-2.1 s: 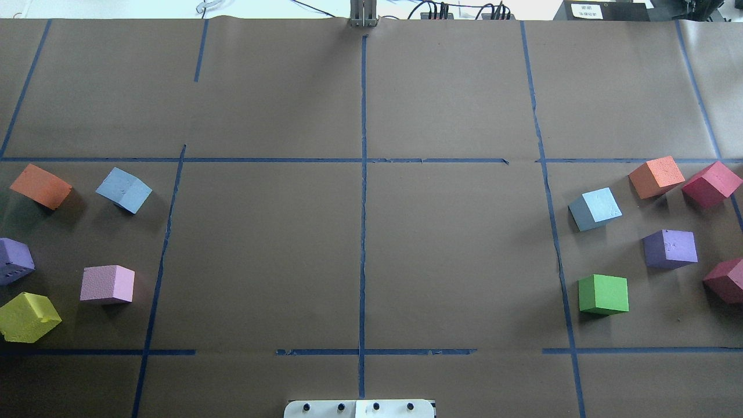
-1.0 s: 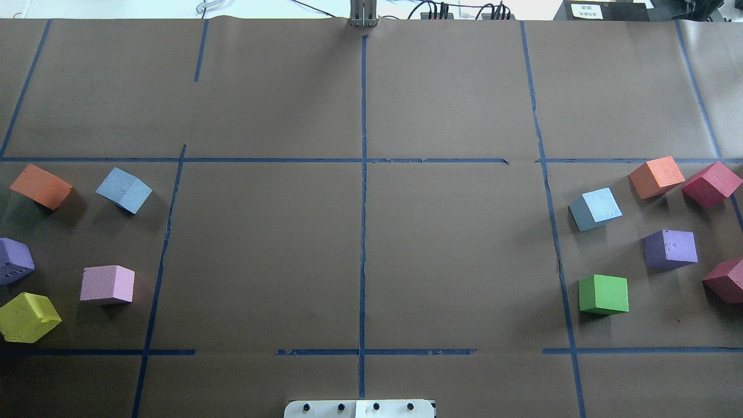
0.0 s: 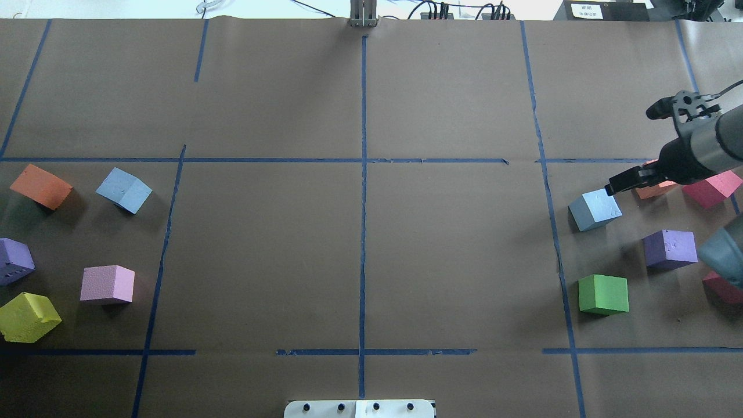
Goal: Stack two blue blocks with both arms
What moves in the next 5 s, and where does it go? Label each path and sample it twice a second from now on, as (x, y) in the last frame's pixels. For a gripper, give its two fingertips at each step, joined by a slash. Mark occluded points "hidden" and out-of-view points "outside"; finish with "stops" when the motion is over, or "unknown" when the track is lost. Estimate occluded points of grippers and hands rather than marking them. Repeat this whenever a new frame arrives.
light blue block: (594, 209) (594, 209) (594, 209) (588, 207) (576, 203) (564, 199) (454, 181) (378, 186) (357, 196) (360, 202) (362, 205)
robot's right gripper: (608, 191)/(646, 182) (576, 205)/(614, 195) (580, 207)/(619, 195) (574, 221)/(610, 210) (577, 220)/(601, 212) (539, 210)/(563, 203) (418, 186)/(445, 185) (352, 189)/(379, 190) (344, 201)/(370, 202) (352, 211)/(377, 211) (354, 212)/(379, 212)

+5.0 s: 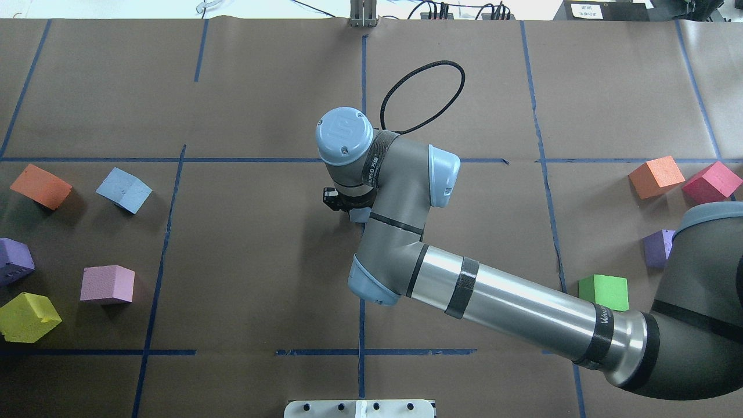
robot's left gripper: outside outside outside outside outside (9, 150)/(47, 156) (70, 145)/(103, 159) (100, 162)/(131, 179) (92, 166)/(125, 183) (99, 170)/(132, 186) (106, 179)/(139, 195)
robot's right gripper: (354, 212)/(379, 212) (352, 214)/(377, 213) (343, 213)/(382, 212) (335, 188)/(382, 188) (411, 143)/(466, 148) (538, 117)/(592, 118) (603, 119)/(656, 114) (607, 123)/(660, 117) stops

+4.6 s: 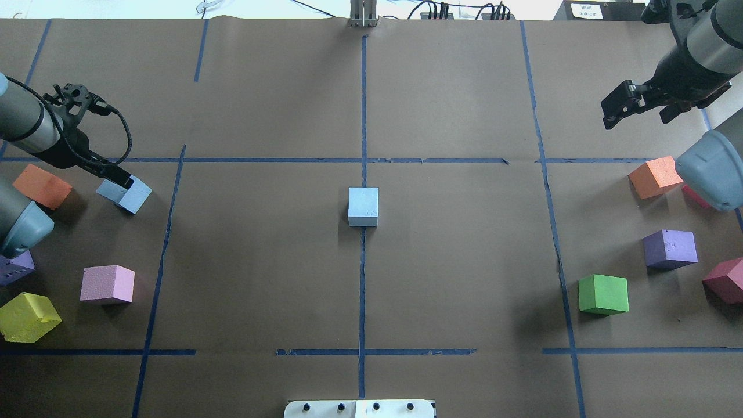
light blue block: (123, 190) (123, 190) (125, 190) (147, 181) (194, 166) (260, 170) (337, 188) (359, 196) stops
robot's left gripper: (101, 172)/(134, 188) (106, 181)/(140, 197) (117, 185)/(145, 199) (137, 183)/(156, 192) (199, 158)/(222, 162) (275, 170)/(302, 172) (332, 185)/(359, 186) (346, 195)/(372, 196) stops
robot's right gripper: (607, 125)/(660, 119) (607, 127)/(659, 121) (606, 128)/(658, 122) (606, 128)/(659, 122) (613, 130)/(665, 123) (638, 132)/(690, 123) stops

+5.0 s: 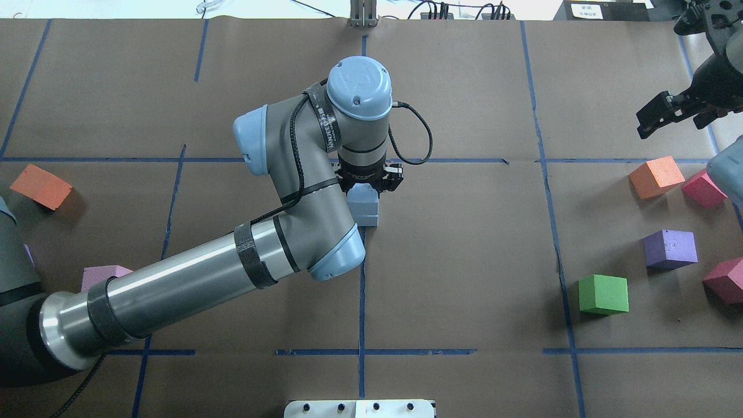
robot's left gripper: (351, 196)/(376, 196) (352, 199)/(377, 199) (353, 199)/(378, 200) (352, 198)/(377, 199) (350, 198)/(376, 199) (341, 193)/(385, 194) (339, 174)/(387, 175) (285, 159)/(337, 161) (166, 140)/(215, 154) outside/(47, 130) outside
robot's right gripper: (642, 134)/(694, 125) (642, 134)/(694, 125) (642, 134)/(694, 125) (642, 134)/(694, 125) (642, 135)/(695, 126) (643, 135)/(695, 126) (643, 135)/(695, 126) (643, 136)/(695, 126) (653, 132)/(706, 122) (714, 117)/outside outside

